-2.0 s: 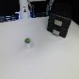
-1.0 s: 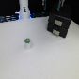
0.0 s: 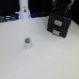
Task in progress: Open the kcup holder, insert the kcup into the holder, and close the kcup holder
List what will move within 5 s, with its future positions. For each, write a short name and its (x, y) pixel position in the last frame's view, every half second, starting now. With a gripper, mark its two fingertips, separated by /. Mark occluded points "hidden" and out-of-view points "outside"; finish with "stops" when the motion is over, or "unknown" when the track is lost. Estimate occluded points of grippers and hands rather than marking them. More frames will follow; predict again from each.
black K-cup holder drawer with silver handle: (60, 20) (60, 20) (60, 20) (60, 20) (60, 20) (60, 20) (60, 20) (59, 22) (59, 23) (58, 25) (58, 27)
robot gripper: (54, 9)/(66, 13) (55, 13)/(66, 17) (55, 17)/(65, 22) (55, 21)/(65, 25) (54, 23)/(64, 28) (54, 22)/(62, 26) (54, 23)/(62, 26) (53, 25)/(61, 29) (52, 29)/(61, 33) (51, 32)/(60, 37) (50, 34)/(60, 40)

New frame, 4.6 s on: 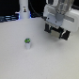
black K-cup holder drawer with silver handle: (58, 26) (58, 27) (57, 28) stops
robot gripper: (50, 33)/(60, 38) (50, 34)/(60, 40) (49, 36)/(60, 43) (48, 34)/(60, 42) (46, 29)/(56, 40) (43, 27)/(49, 40) (39, 27)/(43, 40) (35, 29)/(37, 42) (30, 32)/(31, 44) (29, 34)/(30, 46) (28, 35)/(28, 48)

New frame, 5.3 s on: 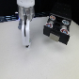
white K-cup with green lid: (28, 44) (28, 44) (28, 43) (29, 41) (29, 39) (34, 31) (40, 21) (46, 16) (50, 14) (53, 15) (56, 14)
robot gripper: (27, 35)/(27, 47) (27, 37)/(27, 49) (27, 38)/(27, 49) (28, 37)/(28, 46) (29, 36)/(29, 42) (33, 27)/(34, 33) (39, 16)/(42, 22) (45, 11)/(48, 16) (49, 10)/(53, 15) (52, 11)/(56, 15) (54, 10)/(59, 14)

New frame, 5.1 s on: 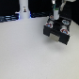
white K-cup with green lid: (56, 14) (58, 17) (58, 18) (58, 19) (58, 20) (58, 20) (58, 20) (57, 22) (57, 24) (57, 26) (57, 26)
robot gripper: (54, 10)/(60, 13) (56, 12)/(61, 16) (56, 14)/(61, 18) (56, 15)/(62, 19) (56, 15)/(62, 19) (56, 15)/(62, 19) (56, 16)/(61, 20) (55, 18)/(61, 22) (55, 20)/(61, 24) (54, 22)/(62, 26) (54, 20)/(65, 25)

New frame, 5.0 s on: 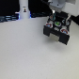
black K-cup holder drawer with silver handle: (57, 28) (57, 28) (57, 28) (57, 28) (57, 28) (57, 28) (57, 28) (58, 28) (58, 26) (59, 23) (59, 21)
robot gripper: (54, 20)/(65, 25) (52, 19)/(63, 24) (49, 18)/(62, 22) (46, 19)/(60, 24) (44, 25)/(57, 31) (46, 35)/(60, 41) (46, 39)/(60, 43) (48, 40)/(61, 42) (52, 38)/(63, 38) (54, 34)/(64, 34) (55, 30)/(64, 29)

